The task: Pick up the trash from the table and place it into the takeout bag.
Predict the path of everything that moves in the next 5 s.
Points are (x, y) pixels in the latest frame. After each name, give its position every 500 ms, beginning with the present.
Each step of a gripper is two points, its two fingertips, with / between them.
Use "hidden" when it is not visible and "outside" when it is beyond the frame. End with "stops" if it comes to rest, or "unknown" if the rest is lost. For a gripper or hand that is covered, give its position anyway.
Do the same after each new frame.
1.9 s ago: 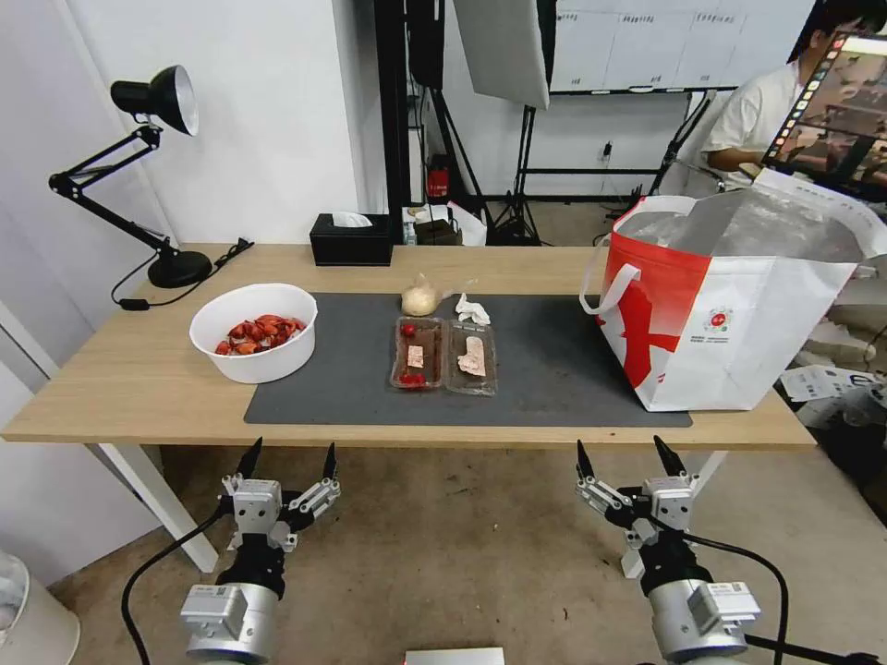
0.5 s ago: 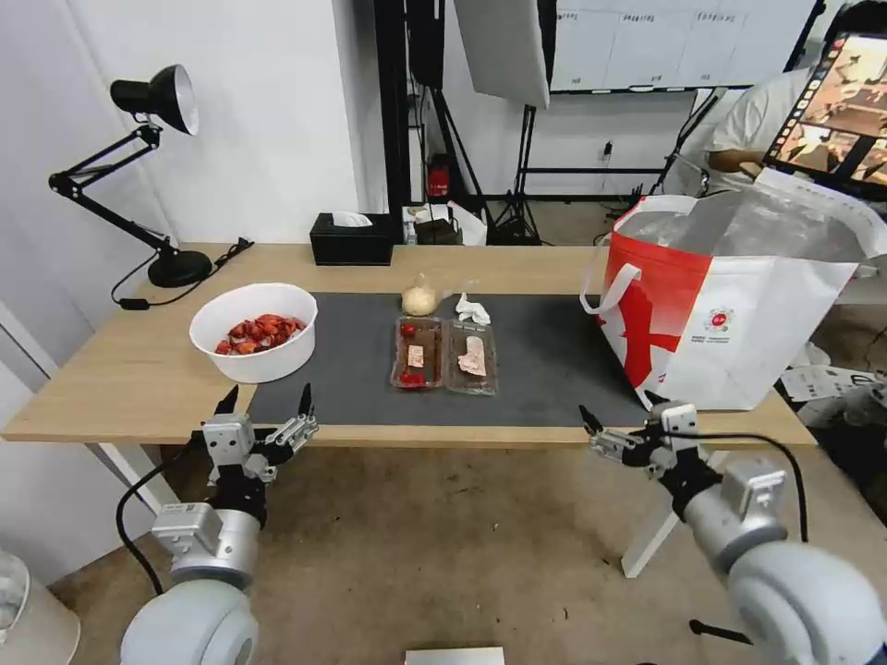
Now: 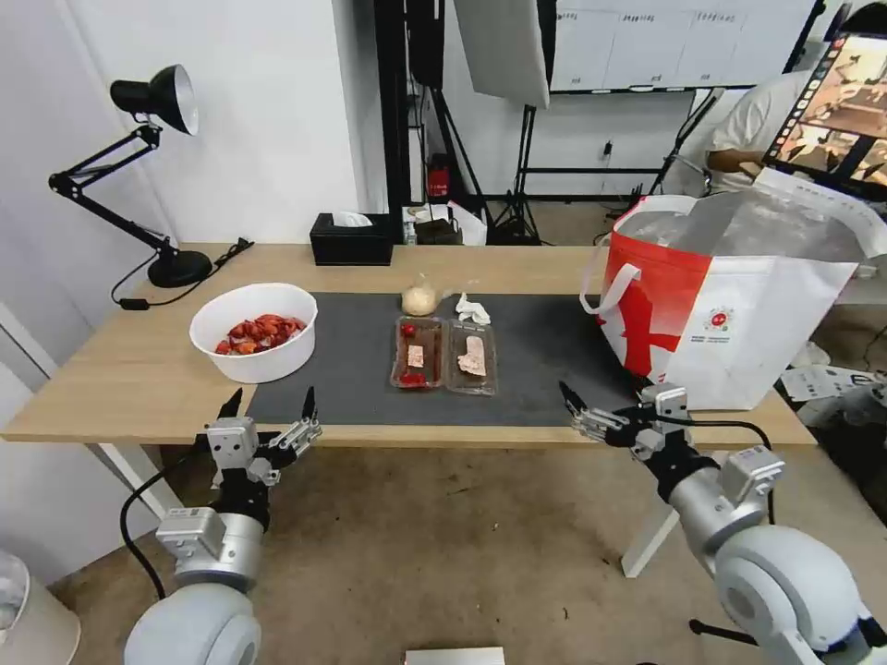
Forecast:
clear plastic clamshell box: (443, 356) (443, 356) (443, 356) (443, 356) (443, 356) (443, 356) (444, 356) (444, 355) (445, 354) (446, 345) (437, 338)
robot's left gripper: (238, 394)/(312, 390) (237, 397)/(312, 394) (236, 402)/(311, 399) (221, 428)/(298, 422) (211, 444)/(288, 437) stops
robot's right gripper: (631, 377)/(568, 391) (614, 367)/(554, 381) (590, 379)/(540, 370) (504, 385)/(472, 342) (478, 398)/(452, 351) (460, 399)/(436, 351) (456, 395)/(433, 348) (460, 390)/(438, 343) (462, 393)/(440, 345) (463, 384)/(444, 337) (477, 338)/(444, 306)

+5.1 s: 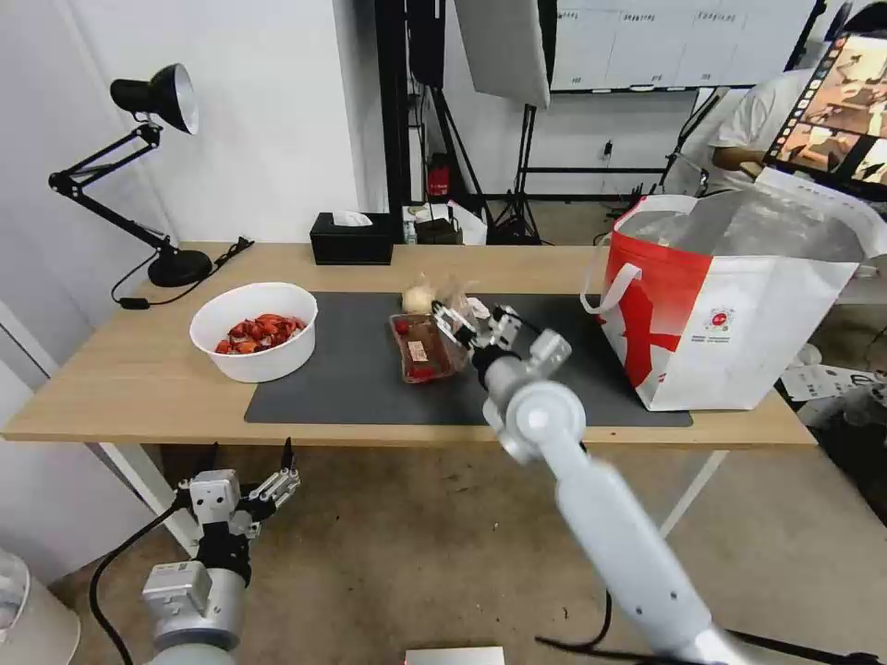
clear plastic clamshell box: (434, 337) (425, 338) (423, 344) (423, 345) (423, 345) (423, 345) (423, 345) (423, 345) (423, 345) (421, 345) (408, 333)
robot's left gripper: (213, 448)/(289, 440) (210, 449)/(287, 441) (218, 441)/(293, 434) (254, 412)/(320, 403) (303, 397)/(353, 380) (365, 375)/(399, 346) (385, 365)/(421, 337) (383, 366)/(420, 339) (394, 371)/(424, 347) (405, 365)/(416, 357) (406, 355)/(406, 355)
robot's right gripper: (466, 329)/(431, 299) (429, 336)/(390, 304) (445, 289)/(407, 287) (411, 290)/(401, 299) (406, 326)/(406, 326) (405, 324)/(405, 324) (410, 324)/(410, 324) (413, 328)/(412, 328) (417, 321)/(416, 321) (418, 323)/(418, 323) (412, 318)/(412, 318)

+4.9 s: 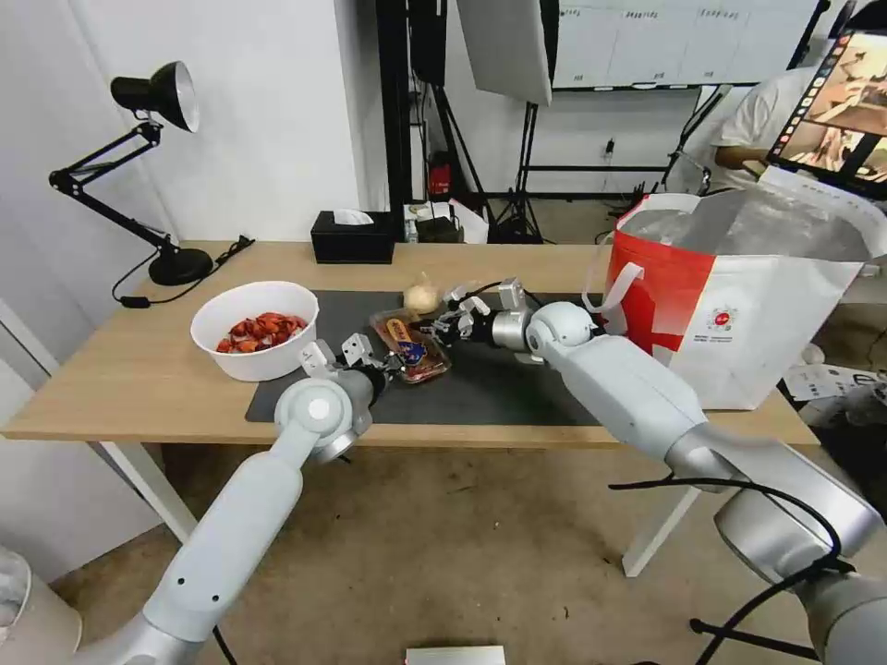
clear plastic clamshell box: (410, 345) (400, 286) (472, 178) (637, 111) (718, 165) hidden hidden hidden hidden hidden hidden
robot's left gripper: (406, 358)/(406, 358) (391, 320)/(392, 320) (439, 201)/(439, 201) (645, 136)/(646, 136) (687, 204)/(687, 204) (713, 171)/(744, 196) (547, 197)/(604, 230) (369, 288)/(425, 310) (289, 380)/(350, 390) (269, 415)/(332, 425) (273, 419)/(336, 428)
robot's right gripper: (412, 327)/(412, 327) (501, 287)/(495, 288) (577, 342)/(540, 356) (569, 389)/(514, 407) (558, 392)/(504, 411) (557, 394)/(504, 412) (568, 394)/(513, 409) (567, 388)/(512, 402) (593, 393)/(532, 409) (609, 427)/(546, 439) (605, 433)/(542, 444)

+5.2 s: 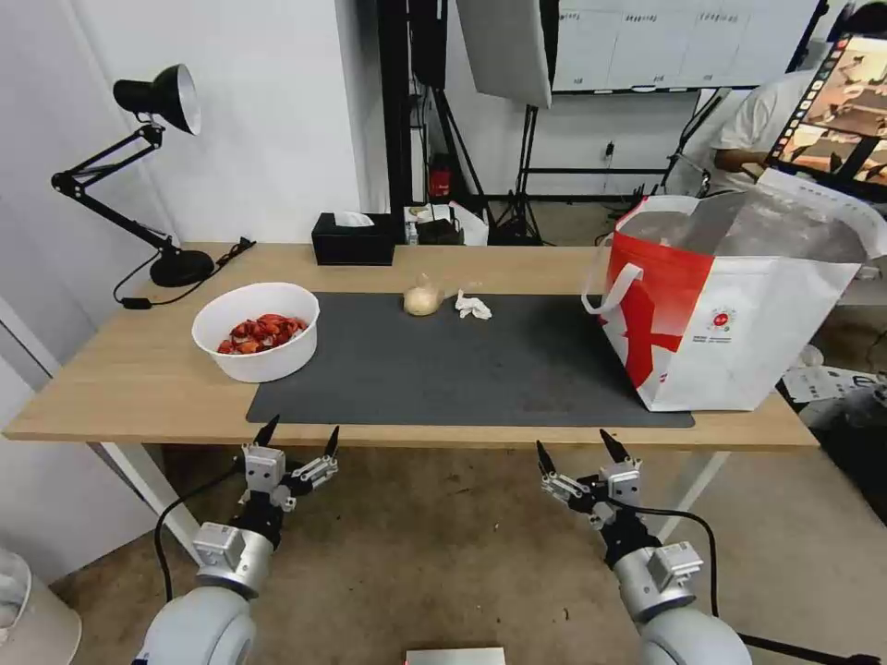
crumpled white tissue: (473, 309) (473, 309) (473, 309) (473, 309) (472, 307) (473, 293) (486, 261) (587, 212) (710, 159) hidden hidden
robot's left gripper: (276, 419)/(338, 429) (266, 414)/(329, 424) (256, 416)/(320, 425) (261, 420)/(324, 429) (268, 422)/(330, 431) (270, 425)/(332, 434) (269, 422)/(333, 431) (279, 414)/(343, 424) (284, 411)/(349, 421) (283, 413)/(347, 420) (277, 404)/(344, 412)
robot's right gripper: (603, 433)/(541, 444) (550, 334)/(498, 346) (498, 276)/(454, 287) (486, 289)/(446, 298) (483, 299)/(452, 305) (473, 303)/(464, 305) (479, 277)/(479, 277) (599, 167)/(599, 167) (710, 165)/(710, 165) (733, 194)/(680, 193) (610, 195)/(547, 197)

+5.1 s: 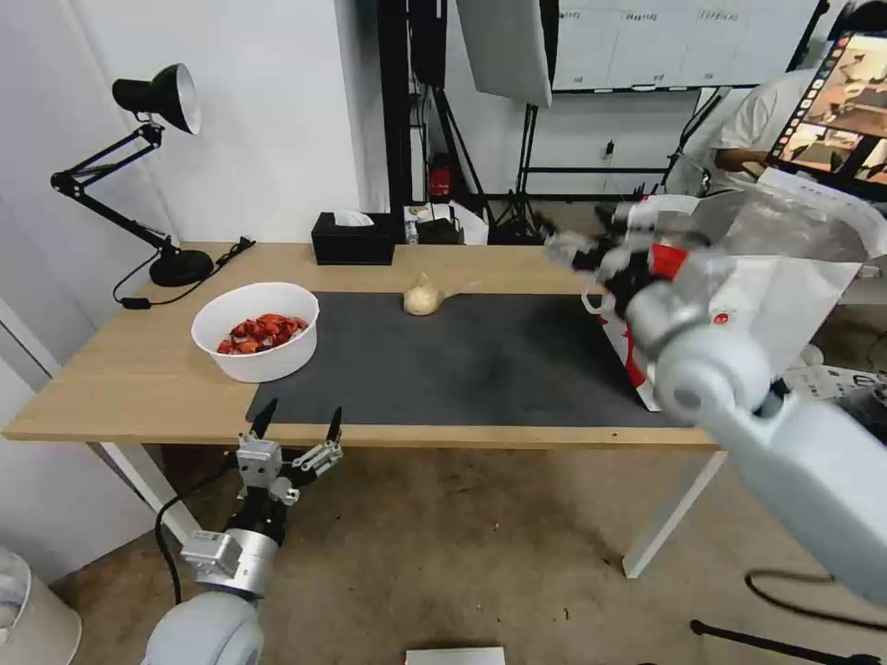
robot's left gripper: (274, 403)/(341, 410) (243, 420)/(314, 424) (249, 437)/(316, 442) (247, 439)/(315, 443) (264, 425)/(330, 432) (258, 431)/(325, 437) (261, 434)/(326, 439) stops
robot's right gripper: (599, 209)/(538, 214) (581, 353)/(526, 366) (588, 420)/(532, 429) (588, 428)/(532, 436) (530, 335)/(481, 343) (448, 259)/(403, 267) (435, 262)/(393, 271) (443, 282)/(404, 293) (446, 286)/(407, 298) (440, 289)/(411, 299) (427, 296)/(421, 298)

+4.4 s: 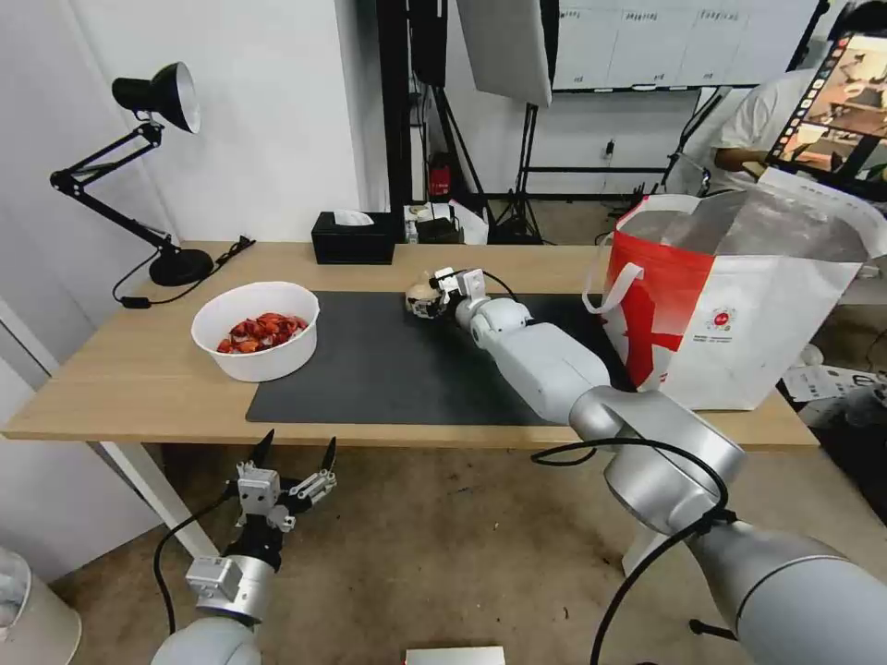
bun in plastic wrap: (423, 296) (424, 290) (425, 284) (480, 275) (534, 266) (606, 239) (678, 212) (736, 190) hidden hidden hidden
robot's left gripper: (270, 434)/(334, 440) (268, 432)/(332, 438) (264, 425)/(329, 432) (254, 411)/(321, 415) (231, 407)/(306, 409) (230, 409)/(305, 410) (234, 407)/(309, 409) (231, 408)/(307, 409) (231, 408)/(306, 409) (228, 399)/(304, 400) (239, 425)/(312, 429)
robot's right gripper: (441, 288)/(410, 299) (429, 295)/(419, 298) (424, 287)/(423, 287) (478, 243)/(476, 244) (529, 269)/(527, 270) (633, 192)/(631, 192) (738, 192)/(737, 192) (749, 187)/(706, 183) (758, 193)/(679, 185) (649, 216)/(584, 220) (667, 387)/(602, 403)

